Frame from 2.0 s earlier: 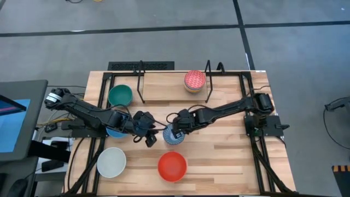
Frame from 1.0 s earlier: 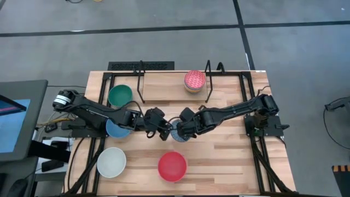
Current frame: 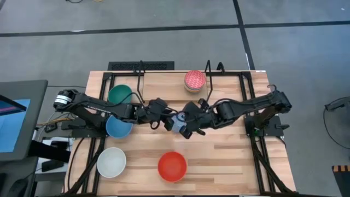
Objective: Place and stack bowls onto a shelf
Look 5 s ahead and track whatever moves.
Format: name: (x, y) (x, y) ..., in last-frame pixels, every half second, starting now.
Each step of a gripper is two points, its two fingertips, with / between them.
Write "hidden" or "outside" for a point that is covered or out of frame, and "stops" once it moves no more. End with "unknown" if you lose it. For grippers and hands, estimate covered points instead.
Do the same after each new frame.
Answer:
blue patterned bowl: (180, 121) (185, 108) (186, 112) (187, 113) (187, 113) (189, 114) (189, 115) (184, 117) (193, 97) (197, 75) (198, 81)
robot's left gripper: (173, 111)/(175, 113) (171, 110)/(172, 111) (168, 112)/(170, 114) (168, 102)/(170, 103) (176, 106)/(177, 108) (182, 103)/(183, 105) (180, 111)/(181, 112) (179, 113)/(180, 113) (191, 83)/(191, 83) (192, 68)/(192, 68) (195, 69)/(196, 71)
robot's right gripper: (182, 116)/(182, 116) (199, 109)/(200, 108) (199, 119)/(202, 117) (194, 113)/(200, 111) (195, 113)/(199, 112) (207, 107)/(211, 107) (215, 106)/(219, 105) (213, 110)/(217, 108) (203, 103)/(206, 101) (210, 98)/(214, 97) (215, 100)/(219, 99)

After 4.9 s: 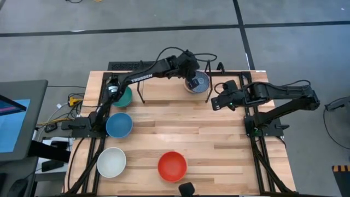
green bowl: (120, 96) (120, 96) (120, 96) (120, 96) (120, 96) (120, 96) (120, 96) (119, 96) (127, 91) (145, 82) (160, 86)
robot's left gripper: (195, 72)/(195, 73) (188, 64)/(189, 67) (179, 65)/(181, 67) (163, 69)/(165, 72) (156, 79)/(157, 82) (132, 100)/(134, 103) (125, 103)/(127, 105) (125, 104)/(127, 106) (129, 98)/(129, 98) (142, 96)/(142, 96) (157, 99)/(157, 99)
robot's right gripper: (215, 100)/(219, 99) (216, 97)/(220, 96) (216, 94)/(221, 93) (219, 96)/(223, 95) (213, 106)/(217, 104) (216, 103)/(219, 100) (213, 102)/(217, 100) (213, 102)/(216, 100) (212, 98)/(215, 97) (197, 77)/(199, 75) (177, 76)/(181, 70)

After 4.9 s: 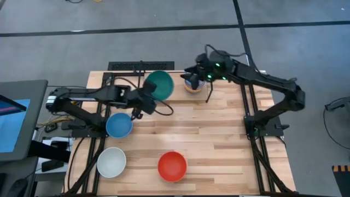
green bowl: (159, 85) (165, 89) (165, 89) (164, 85) (163, 80) (161, 76) (162, 79) (162, 82) (162, 81) (162, 84) (162, 84)
robot's left gripper: (154, 99)/(154, 99) (158, 99)/(158, 99) (158, 99)/(158, 100) (158, 93)/(157, 97) (137, 87)/(140, 94) (130, 88)/(134, 94) (129, 88)/(133, 94) (128, 84)/(132, 90) (128, 84)/(133, 89) (130, 94)/(134, 99) (134, 106)/(138, 110)
robot's right gripper: (181, 76)/(184, 71) (173, 80)/(177, 74) (173, 81)/(173, 81) (173, 76)/(173, 75) (171, 62)/(171, 62) (168, 68)/(168, 68) (168, 75)/(169, 75) (166, 74)/(166, 74) (166, 76)/(167, 75) (162, 68)/(166, 65) (171, 92)/(173, 87)

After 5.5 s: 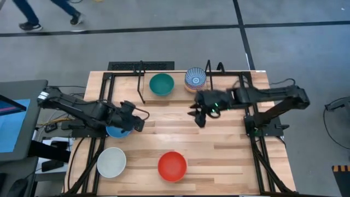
plain blue bowl: (119, 125) (119, 125) (119, 125) (123, 124) (130, 121) (138, 122) (145, 125) (147, 123) (149, 120) (152, 114) (159, 91)
robot's left gripper: (137, 117)/(143, 120) (125, 119)/(131, 122) (117, 112)/(122, 115) (115, 115)/(118, 117) (121, 114)/(121, 114) (130, 113)/(130, 113) (137, 115)/(137, 115) (136, 113)/(136, 113) (139, 114)/(139, 114) (141, 109)/(141, 109) (126, 95)/(131, 99)
robot's right gripper: (188, 114)/(190, 109) (191, 131)/(194, 126) (184, 126)/(188, 122) (183, 125)/(187, 122) (179, 118)/(183, 115) (159, 114)/(162, 110) (154, 114)/(157, 109) (152, 109)/(155, 104) (155, 115)/(158, 109) (158, 107)/(158, 107) (168, 70)/(168, 70)

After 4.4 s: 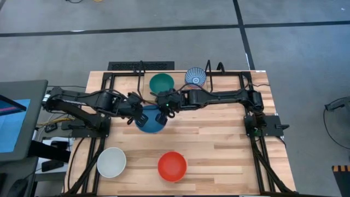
plain blue bowl: (150, 119) (157, 96) (163, 78) (162, 82) stops
white bowl: (112, 163) (112, 163) (112, 163) (112, 163) (112, 163) (112, 163) (112, 164) (113, 166) (121, 163) (123, 161) (128, 157)
robot's left gripper: (142, 111)/(142, 111) (127, 97)/(131, 100) (126, 93)/(130, 96) (128, 99)/(132, 103) (124, 112)/(128, 116) (115, 141)/(117, 146) (113, 147)/(115, 152) (112, 152)/(114, 156) (117, 152)/(117, 152) (119, 151)/(119, 151) (125, 145)/(126, 146)
robot's right gripper: (157, 109)/(157, 109) (167, 76)/(167, 75) (168, 72)/(169, 72) (166, 73)/(168, 71) (164, 90)/(167, 86) (161, 125)/(163, 120) (167, 134)/(169, 130) (177, 141)/(179, 137) (176, 152)/(177, 147) (175, 150)/(177, 145) (175, 157)/(176, 151)

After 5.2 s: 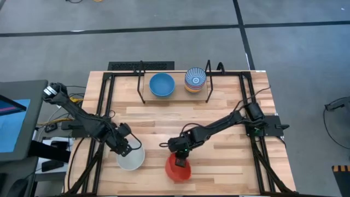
red bowl: (178, 167) (171, 154) (168, 122) (165, 90) (163, 81) (162, 84) stops
white bowl: (131, 155) (131, 155) (131, 155) (131, 155) (131, 155) (131, 155) (131, 155) (131, 155) (130, 155) (135, 151) (148, 144)
robot's left gripper: (127, 142)/(128, 144) (126, 133)/(128, 136) (128, 128)/(131, 131) (130, 123)/(132, 126) (129, 124)/(132, 127) (129, 126)/(131, 129) (130, 126)/(132, 129) (130, 126)/(133, 129) (126, 140)/(127, 143) (129, 142)/(130, 142) (144, 133)/(144, 133)
robot's right gripper: (177, 158)/(178, 153) (173, 145)/(173, 144) (163, 98)/(163, 98) (173, 70)/(173, 70) (170, 76)/(170, 76) (167, 77)/(171, 74) (167, 77)/(171, 73) (168, 78)/(171, 74) (177, 102)/(180, 97) (171, 133)/(174, 127) (163, 130)/(166, 123)

